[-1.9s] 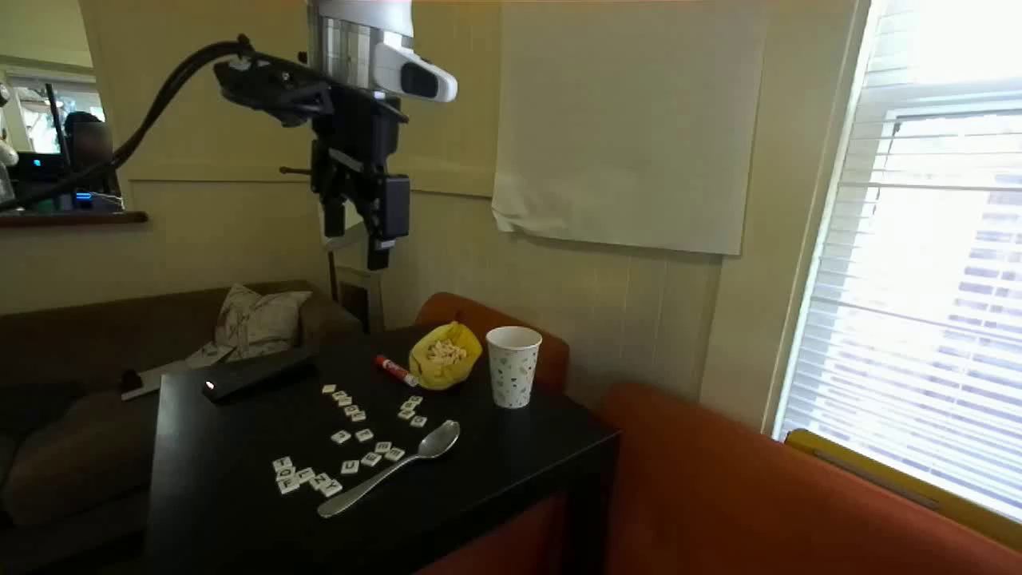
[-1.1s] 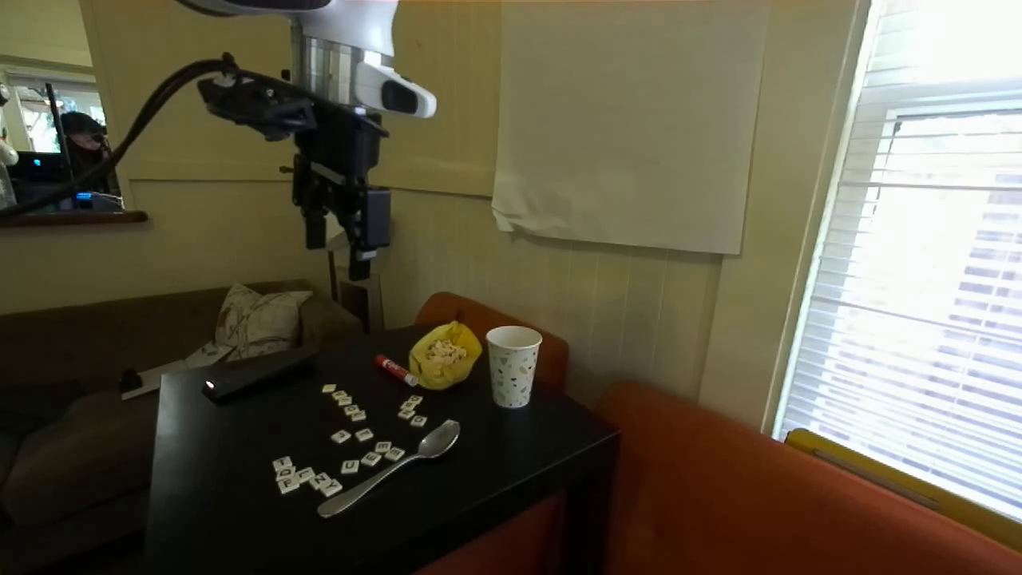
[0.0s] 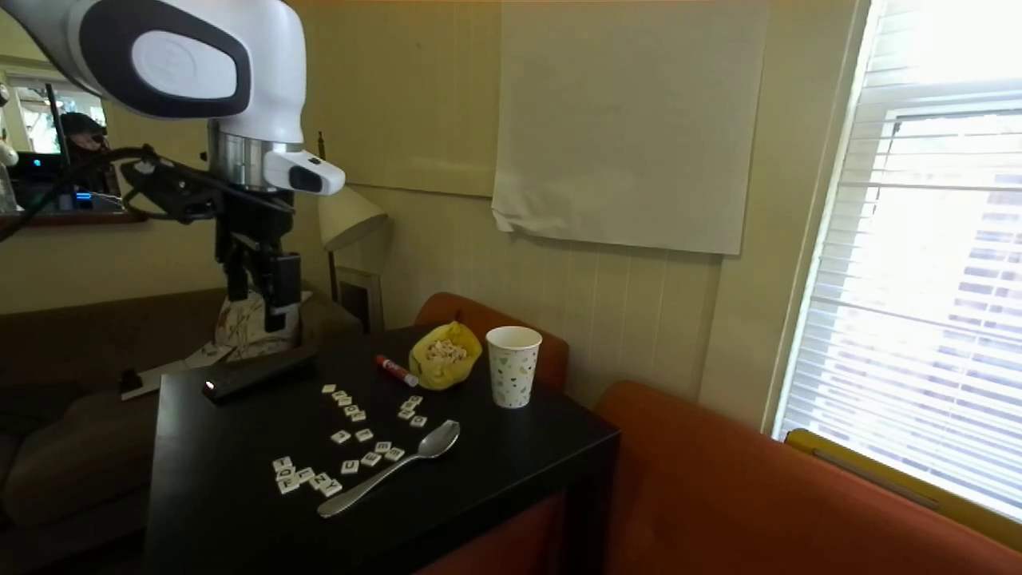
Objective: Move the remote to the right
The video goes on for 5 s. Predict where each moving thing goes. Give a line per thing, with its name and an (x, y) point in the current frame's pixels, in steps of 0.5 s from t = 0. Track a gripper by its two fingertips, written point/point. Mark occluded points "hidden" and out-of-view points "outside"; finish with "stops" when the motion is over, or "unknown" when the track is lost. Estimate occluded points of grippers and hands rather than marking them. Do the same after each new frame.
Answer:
black remote control: (260, 374) (260, 374) (260, 374) (260, 374) (260, 374) (260, 374) (260, 374) (260, 374) (260, 374) (268, 358) (299, 313)
gripper: (275, 329)/(241, 302) (237, 314)/(209, 297) (236, 339)/(210, 319) (228, 371)/(203, 350) (215, 375)/(193, 356) (222, 363)/(201, 345) (253, 368)/(230, 353) (276, 372)/(254, 357) (286, 374)/(271, 362) (281, 368)/(269, 359) (326, 313)/(311, 306)

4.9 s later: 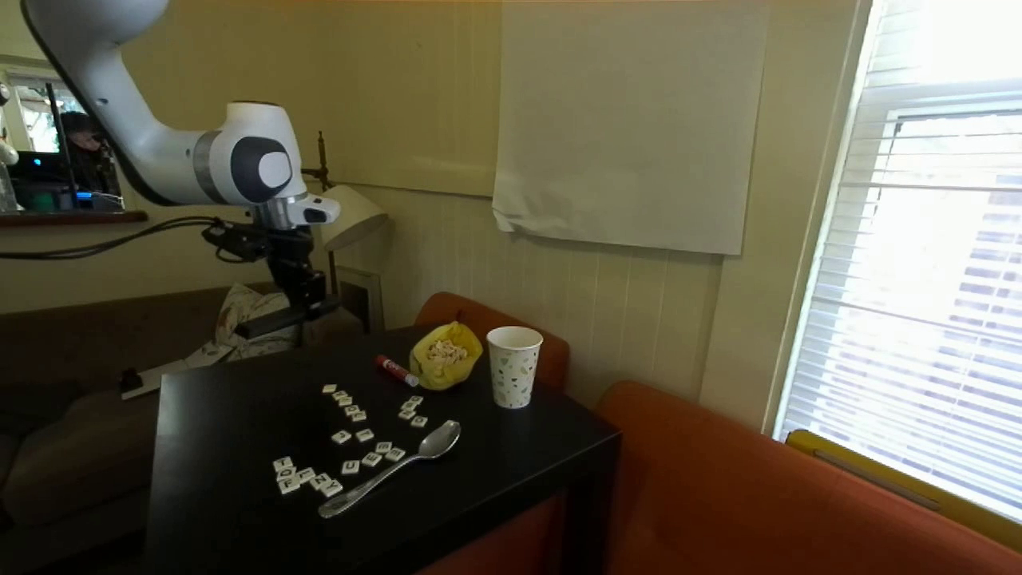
black remote control: (287, 316) (369, 291) (380, 295) (449, 305) (478, 320) (495, 328) (501, 330) (520, 339) (535, 372) (515, 414) (506, 420)
gripper: (312, 321)/(298, 313) (395, 293)/(381, 289) (394, 296)/(381, 291) (478, 309)/(465, 303) (507, 329)/(495, 321) (517, 338)/(506, 327) (525, 342)/(514, 329) (538, 351)/(526, 339) (568, 389)/(547, 374) (537, 437)/(519, 415) (526, 444)/(510, 421)

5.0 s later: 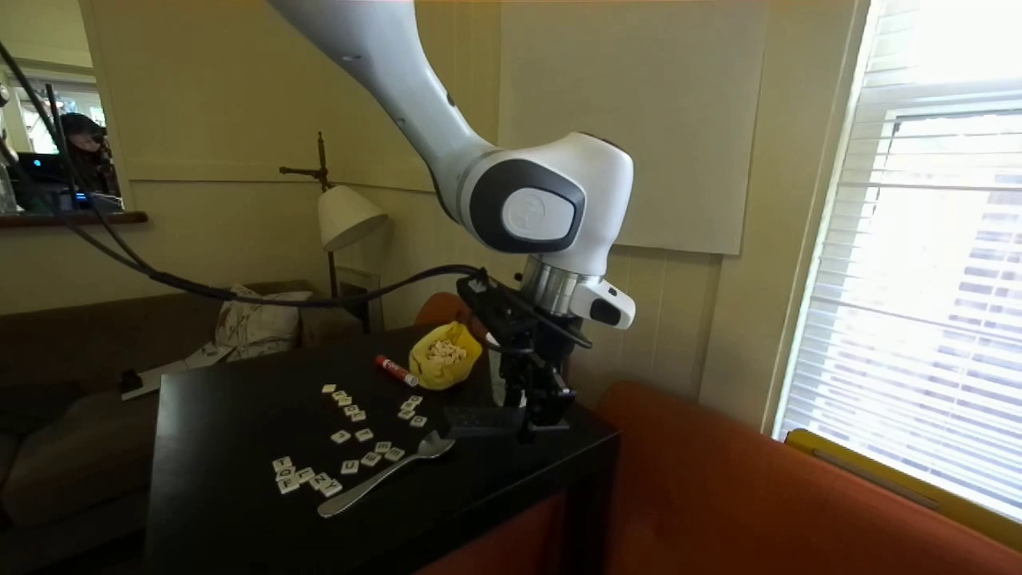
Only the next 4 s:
black remote control: (506, 420) (501, 426) (496, 431) (493, 438) (494, 445) stops
gripper: (526, 444)/(510, 421) (524, 453)/(508, 429) (513, 453)/(496, 429) (517, 455)/(498, 430) (516, 459)/(496, 433) (516, 463)/(481, 417) (547, 393)/(510, 354) (562, 343)/(515, 317) (479, 341)/(438, 309)

